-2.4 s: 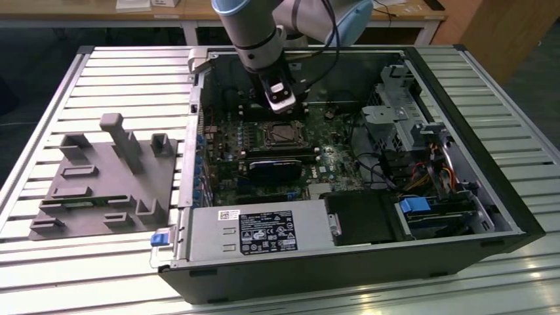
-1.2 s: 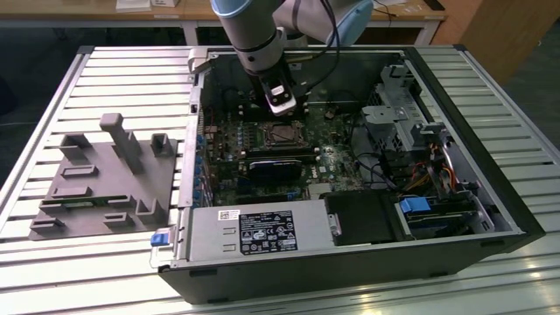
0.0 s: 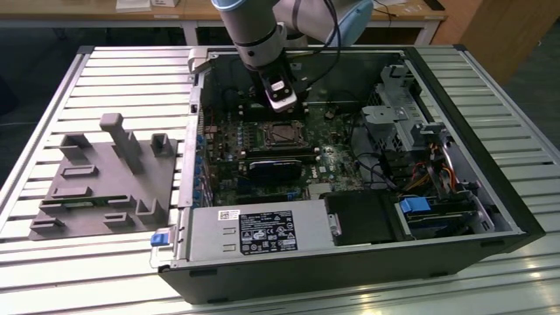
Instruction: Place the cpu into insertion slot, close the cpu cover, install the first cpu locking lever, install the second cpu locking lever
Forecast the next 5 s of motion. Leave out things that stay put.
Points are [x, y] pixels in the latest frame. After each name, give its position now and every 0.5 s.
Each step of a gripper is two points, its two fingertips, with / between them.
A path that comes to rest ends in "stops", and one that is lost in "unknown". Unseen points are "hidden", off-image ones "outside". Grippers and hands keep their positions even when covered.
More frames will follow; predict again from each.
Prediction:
gripper: [288, 120]/[288, 120] [288, 118]/[288, 118] [288, 118]/[288, 118] [284, 120]/[283, 120] [280, 122]/[280, 122] [280, 124]/[280, 124] [280, 128]/[280, 128] [281, 131]/[281, 131] stops

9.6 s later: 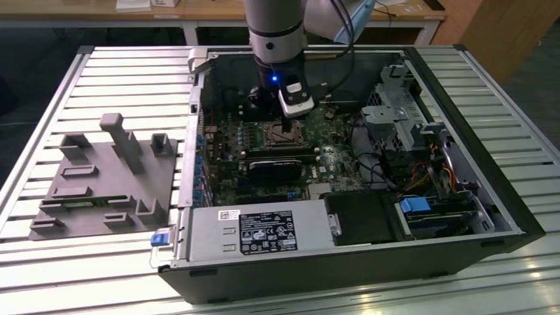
gripper: [288, 133]/[288, 133] [288, 133]/[288, 133] [288, 134]/[288, 134] [287, 136]/[287, 136] [286, 138]/[286, 138] [285, 139]/[285, 139] [285, 139]/[285, 139] [279, 140]/[279, 140] stops

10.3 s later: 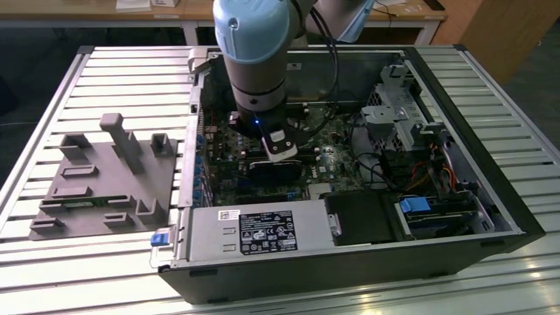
gripper: [267, 147]/[267, 147] [267, 147]/[267, 147] [267, 146]/[267, 146] [267, 146]/[267, 146] [267, 143]/[267, 143] [267, 139]/[267, 139] [267, 134]/[267, 134] [268, 131]/[268, 131] [269, 131]/[269, 131] [273, 132]/[273, 132] [275, 132]/[275, 132]

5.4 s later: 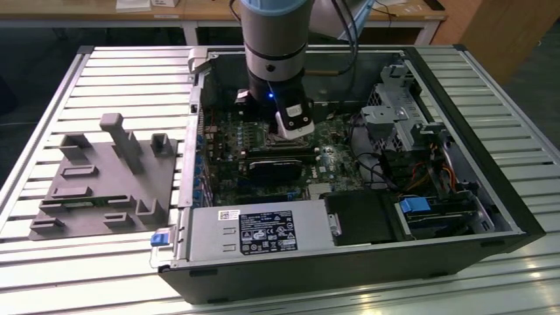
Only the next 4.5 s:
gripper: [276, 133]/[275, 133] [277, 135]/[276, 135] [279, 137]/[279, 137] [280, 139]/[280, 139] [278, 142]/[278, 142] [273, 145]/[273, 145] [272, 147]/[272, 147] stops

